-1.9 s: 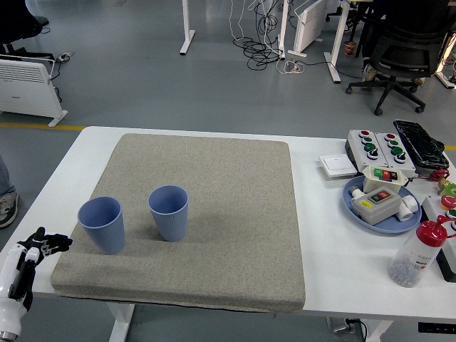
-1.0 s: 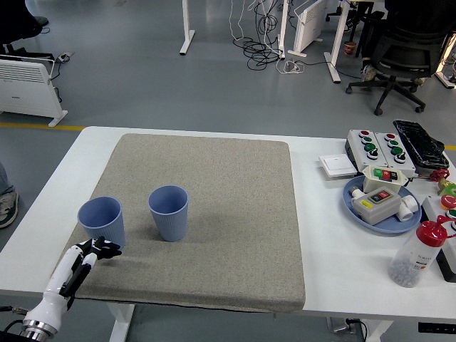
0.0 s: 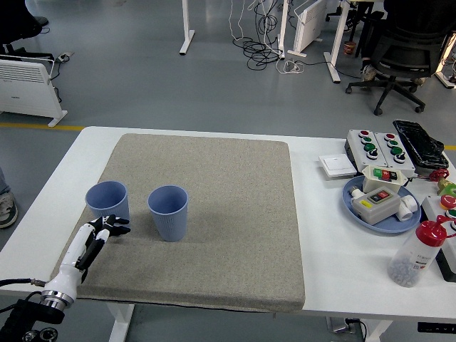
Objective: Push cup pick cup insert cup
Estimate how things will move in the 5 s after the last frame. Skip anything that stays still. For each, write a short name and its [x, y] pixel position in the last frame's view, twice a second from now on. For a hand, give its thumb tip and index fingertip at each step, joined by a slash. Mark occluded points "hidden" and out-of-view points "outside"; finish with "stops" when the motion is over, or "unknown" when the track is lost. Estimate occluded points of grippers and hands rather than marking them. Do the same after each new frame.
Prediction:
blue ribbed cup: [108, 208] [110, 199] [110, 192] [112, 187] [113, 181] stops
white and black robot hand: [113, 217]/[128, 222] [115, 203]/[130, 209] [111, 195]/[126, 201] [115, 187]/[130, 193] [118, 180]/[132, 186] [114, 175]/[128, 180] [113, 165]/[124, 164] [175, 178]/[173, 155] [183, 226]/[188, 182] [172, 227]/[182, 188] [169, 224]/[180, 187]

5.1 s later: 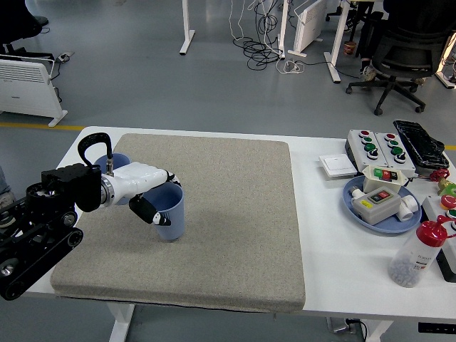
blue ribbed cup: [164, 211] [146, 172] [106, 131] [108, 145] [108, 151] [110, 166] [111, 172] stops
white and black robot hand: [169, 224]/[180, 186] [151, 184]/[164, 145] [114, 142]/[118, 103] [115, 154]/[119, 117] [117, 160]/[119, 123] [120, 162]/[116, 121] [124, 122]/[106, 83] [58, 78]/[64, 75] [15, 174]/[45, 167] [32, 194]/[57, 188] [33, 194]/[58, 189]

